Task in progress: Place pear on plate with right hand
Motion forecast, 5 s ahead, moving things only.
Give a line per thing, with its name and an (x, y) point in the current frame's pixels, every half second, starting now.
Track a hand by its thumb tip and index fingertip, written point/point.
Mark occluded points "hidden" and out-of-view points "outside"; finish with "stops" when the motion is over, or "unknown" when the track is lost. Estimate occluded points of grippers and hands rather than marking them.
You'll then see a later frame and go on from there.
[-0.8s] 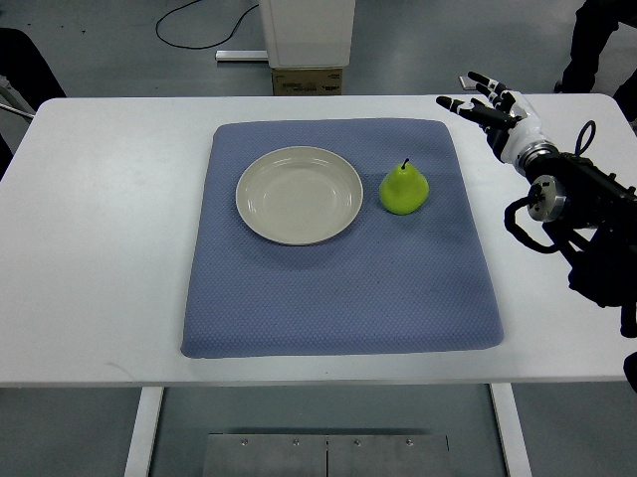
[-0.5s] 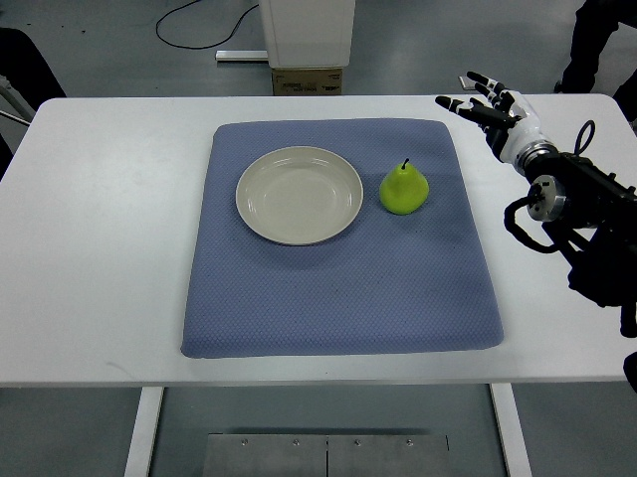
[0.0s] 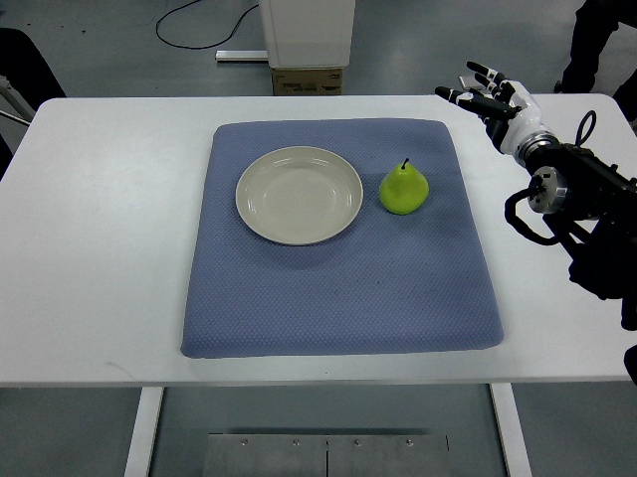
right robot hand: (436, 90)/(468, 64) (435, 89)/(466, 63) (433, 86)/(463, 59) (431, 83)/(461, 55) (417, 78)/(448, 40) (402, 78)/(433, 30) (397, 107)/(428, 56) (390, 135)/(420, 85) (384, 163)/(412, 114) (381, 186)/(407, 137) (378, 199)/(399, 153)

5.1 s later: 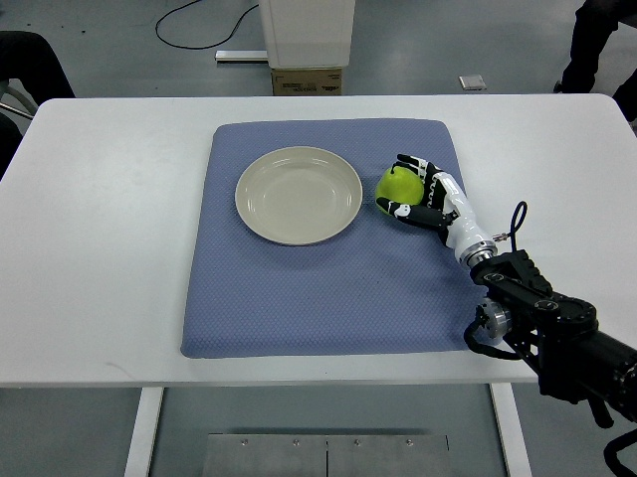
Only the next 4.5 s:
green pear: (400, 191) (396, 181) (381, 123) (349, 123) (312, 174) (318, 191) (322, 203) stops
right robot hand: (377, 201)/(397, 156) (377, 184)/(396, 147) (360, 128)/(380, 85) (329, 129)/(344, 84) (291, 184)/(298, 136) (295, 208)/(301, 151) (298, 218)/(304, 156) (318, 200)/(329, 140) (362, 166)/(382, 115) (406, 133)/(436, 89)

